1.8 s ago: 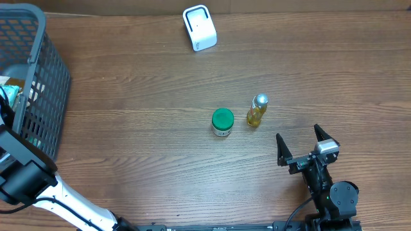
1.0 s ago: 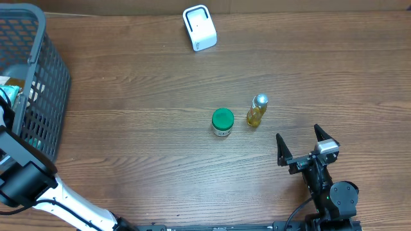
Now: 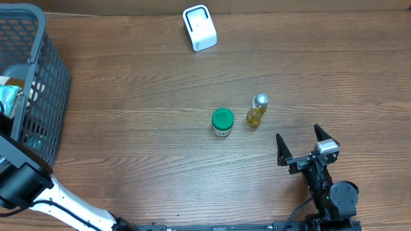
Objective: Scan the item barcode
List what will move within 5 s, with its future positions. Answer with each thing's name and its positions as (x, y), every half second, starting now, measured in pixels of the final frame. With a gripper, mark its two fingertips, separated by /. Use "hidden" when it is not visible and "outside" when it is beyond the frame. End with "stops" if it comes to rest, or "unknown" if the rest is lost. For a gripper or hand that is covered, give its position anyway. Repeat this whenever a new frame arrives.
small teal tissue pack: (32, 139) (30, 136) (32, 93) (35, 51) (135, 79) (153, 114) (163, 124) (167, 123) stops
robot's left gripper: (23, 160)/(44, 135) (21, 150)/(36, 132) outside (26, 52)/(45, 33) (128, 83)/(153, 78) (142, 114)/(163, 112) (159, 120)/(176, 127) (157, 115)/(181, 128) (183, 99)/(190, 100) (185, 114)/(185, 114) (184, 109)/(184, 109)

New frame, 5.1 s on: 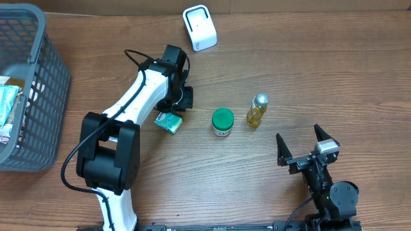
small teal tissue pack: (168, 121) (164, 123) (162, 124) (162, 124) (162, 124) (162, 124) (164, 124) (164, 124) (164, 124) (162, 117) (158, 108)
robot's left gripper: (184, 109)/(184, 109) (178, 123)/(179, 123) (175, 119)/(176, 119) (140, 103)/(148, 100) (141, 117)/(148, 114) (152, 127)/(157, 126) (155, 128)/(162, 126) (154, 126)/(164, 123) (156, 123)/(164, 120) (161, 124)/(162, 124) (155, 106)/(155, 106)

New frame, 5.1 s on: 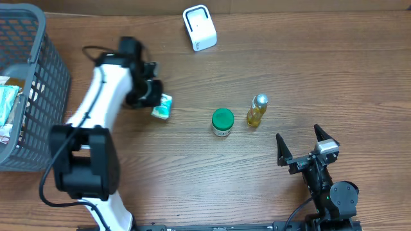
small teal tissue pack: (162, 107) hidden hidden hidden hidden hidden (182, 102) (173, 98) stops
robot's left gripper: (157, 104)/(158, 104) (176, 94)/(176, 94) (181, 84)/(181, 84) (179, 92)/(179, 92) (179, 94)/(183, 96) (174, 95)/(187, 100) (169, 93)/(191, 98) (170, 95)/(189, 98) (159, 87)/(177, 88) (152, 89)/(169, 90) (153, 90)/(169, 91)

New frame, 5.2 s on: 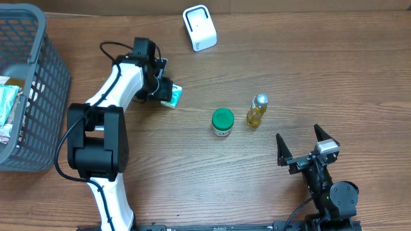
small teal tissue pack: (171, 96) (172, 96) (173, 100) (173, 100) (173, 93) (169, 101) (169, 101) (169, 102) (173, 100) (174, 104) (174, 107)
robot's left gripper: (155, 95)/(171, 96) (164, 97)/(173, 98) (167, 100)/(169, 100) (170, 98)/(171, 99) (170, 96)/(171, 96) (165, 105)/(169, 107) (164, 105)/(172, 109) (165, 107)/(174, 110) (170, 107)/(181, 110) (162, 92)/(186, 96) (157, 98)/(184, 102)

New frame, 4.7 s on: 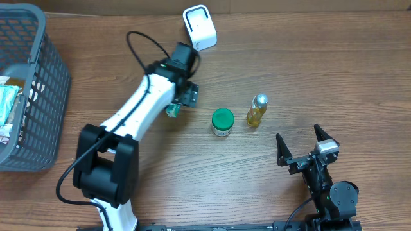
small teal tissue pack: (173, 107) (175, 107) (177, 108) (186, 113) (197, 118) (202, 120) stops
robot's left gripper: (158, 92)/(187, 97) (164, 103)/(185, 107) (175, 110)/(178, 110) (197, 121)/(200, 122) (194, 124)/(206, 126) (196, 111)/(210, 113) (159, 41)/(178, 41) (13, 18)/(52, 3) outside outside/(13, 102) outside/(14, 102)

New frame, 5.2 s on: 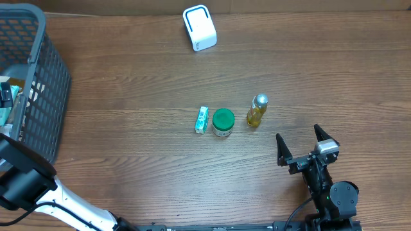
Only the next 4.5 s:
brown and white snack bag: (13, 110) (15, 109) (15, 108) (12, 94) (20, 59) (64, 50) (117, 80) (141, 110) (145, 120) (145, 124)
light teal wipes packet: (6, 105) (6, 105) (6, 103) (6, 99) hidden (40, 44) (105, 74) (134, 106) (138, 117) (141, 121)
robot's left gripper: outside/(9, 97) (1, 107)/(35, 108) (13, 107)/(30, 108) (12, 94)/(18, 93) outside (47, 51)/(56, 49) (108, 83)/(115, 82) (134, 113)/(140, 112) (134, 122)/(140, 121) (136, 126)/(144, 124)

